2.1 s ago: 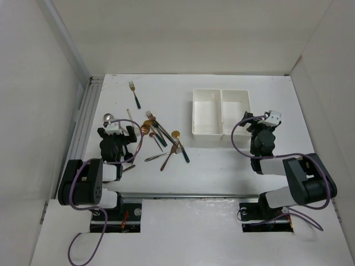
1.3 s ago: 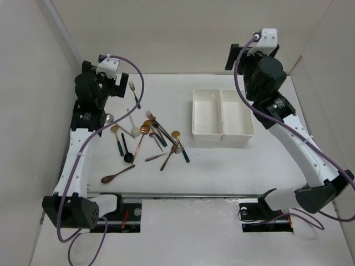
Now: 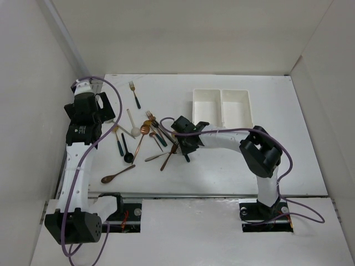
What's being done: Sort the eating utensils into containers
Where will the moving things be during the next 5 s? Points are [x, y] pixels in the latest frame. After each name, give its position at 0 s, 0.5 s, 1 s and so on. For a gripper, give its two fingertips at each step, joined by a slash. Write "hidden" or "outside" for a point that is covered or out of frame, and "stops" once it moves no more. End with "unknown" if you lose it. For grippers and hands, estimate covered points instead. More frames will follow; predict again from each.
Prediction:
gold spoon with green handle: [181, 146] [180, 131] [193, 108] [210, 103] [206, 115] stops
robot's left gripper: [83, 118]/[106, 110] [81, 118]/[104, 110] [82, 119]/[105, 111] [99, 117]/[120, 115] [110, 122]/[129, 122] [113, 126]/[131, 126] [112, 126]/[130, 126] [112, 126]/[130, 126] [112, 126]/[130, 126] [111, 127]/[124, 127] [117, 116]/[126, 114]
robot's right gripper: [184, 154]/[185, 153] [185, 145]/[187, 145] [187, 112]/[188, 112] [209, 114]/[211, 114] [204, 117]/[211, 118] [213, 97]/[231, 101] [219, 114]/[222, 114] [221, 114]/[222, 114] [220, 113]/[222, 113] [214, 109]/[229, 108] [213, 96]/[229, 97]

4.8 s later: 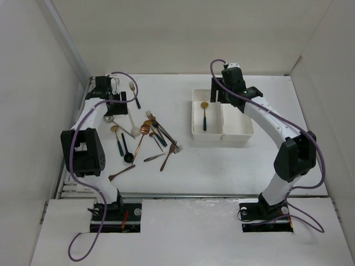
silver spoon: [119, 126] [119, 126] [119, 126] [121, 125] [124, 120] [133, 92] [140, 92] [143, 95] [170, 92] [207, 105] [210, 115]
robot's left gripper: [113, 115]/[125, 113] [117, 129]/[126, 126] [117, 129]/[125, 126] [118, 124]/[119, 123] [122, 120]/[123, 120] [129, 82]/[131, 82] [141, 89]/[142, 89] [143, 92]/[144, 92] [126, 94]/[145, 91] [102, 130]/[112, 129] [103, 144]/[114, 142]
robot's right gripper: [213, 97]/[229, 97] [212, 102]/[227, 104] [207, 104]/[222, 106] [210, 104]/[226, 106] [205, 105]/[222, 105] [154, 94]/[168, 89] [138, 105]/[147, 102] [139, 104]/[142, 104] [157, 101]/[158, 101] [207, 106]/[207, 106] [203, 115]/[209, 116]

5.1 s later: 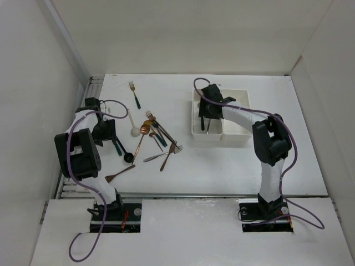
gold spoon with green handle: [114, 140] [121, 137] [121, 137] [119, 138] [114, 143] [114, 133] [117, 85] [129, 78] [136, 86] [200, 84] [205, 106]
robot's left gripper: [104, 145]/[114, 143] [111, 147]/[118, 146] [111, 137]/[122, 134] [112, 138]/[124, 136] [111, 143]/[116, 142] [112, 141]/[114, 141] [116, 89]/[118, 88] [130, 82]/[131, 82] [134, 87]/[141, 88] [118, 90]/[137, 88] [125, 98]/[142, 98]
robot's right gripper: [202, 115]/[211, 116] [199, 103]/[210, 104] [200, 103]/[211, 104] [204, 104]/[215, 105] [206, 105]/[217, 106] [206, 105]/[218, 105] [163, 104]/[179, 97] [124, 106]/[135, 99] [130, 100]/[131, 99] [190, 94]/[192, 94] [203, 113]/[205, 113]

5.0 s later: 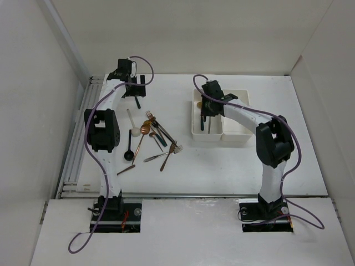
gold spoon with green handle: [205, 106] [205, 114] stops
gold fork with green handle: [135, 95] [135, 95] [139, 92] [143, 90] [153, 76] [164, 69] [170, 64] [170, 66] [171, 69] [190, 71] [234, 78]
robot's left gripper: [125, 97]/[143, 96] [127, 101]/[143, 99] [137, 101]/[138, 101] [142, 95]/[144, 95] [157, 60]/[159, 61] [169, 77]/[170, 77] [167, 77]/[169, 77] [167, 77]/[169, 77] [167, 82]/[169, 82] [162, 81]/[174, 82] [126, 84]/[148, 85]
robot's right gripper: [202, 114]/[205, 114] [201, 117]/[212, 118] [203, 108]/[214, 108] [204, 97]/[220, 97] [166, 93]/[176, 92] [157, 91]/[163, 90] [161, 92]/[167, 93] [163, 92]/[170, 93] [161, 91]/[168, 92] [164, 93]/[166, 94] [233, 104]/[234, 104]

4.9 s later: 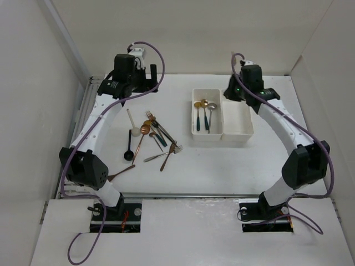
gold fork with green handle: [233, 72] [239, 110] [235, 119] [235, 119] [235, 119] [235, 119] [235, 119] [235, 119] [235, 119] [235, 119] hidden
black spoon: [129, 146] [129, 146] [129, 146] [129, 146] [126, 147] [121, 137] hidden [157, 120] [156, 122] [157, 125] [151, 115]
robot's left gripper: [137, 84]/[158, 85] [119, 106]/[139, 107] [123, 131]/[140, 136] [125, 135]/[138, 139] [127, 143]/[129, 144] [123, 124]/[124, 125] [139, 111]/[139, 113] [163, 121]/[162, 122] [162, 123]/[161, 124] [162, 125]/[161, 126] [157, 116]/[156, 117]
robot's right gripper: [223, 94]/[225, 94] [237, 127]/[239, 127] [231, 115]/[243, 116] [225, 109]/[238, 110] [224, 113]/[238, 113] [215, 112]/[229, 110] [194, 96]/[206, 89] [165, 122]/[173, 116] [159, 126]/[164, 121] [161, 129]/[166, 124] [170, 141]/[174, 136]

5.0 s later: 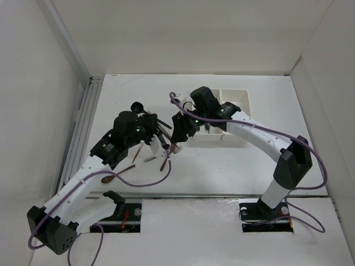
black spoon: [150, 115] [153, 116] [154, 114] [167, 109] [203, 103] [206, 112] [207, 118] stops
white spoon: hidden hidden [136, 127] [136, 127] [136, 127] [136, 127] [136, 127] [136, 127] [136, 127] [136, 116] [137, 85]
robot's left gripper: [157, 115]/[156, 117] [160, 118]/[160, 119] [161, 117]/[160, 120] [158, 113]/[156, 133] [135, 118]/[153, 128] [128, 130]/[144, 130] [135, 113]/[139, 130] [146, 124]/[138, 137] [146, 129]/[140, 139] [145, 132]/[141, 138] [145, 77]/[149, 85]
robot's right gripper: [170, 141]/[175, 136] [163, 132]/[168, 125] [163, 131]/[163, 131] [168, 124]/[169, 124] [204, 115]/[205, 115] [201, 118]/[211, 120] [192, 101]/[208, 102] [196, 106]/[211, 107] [199, 105]/[215, 106] [201, 104]/[216, 105] [201, 98]/[218, 97]

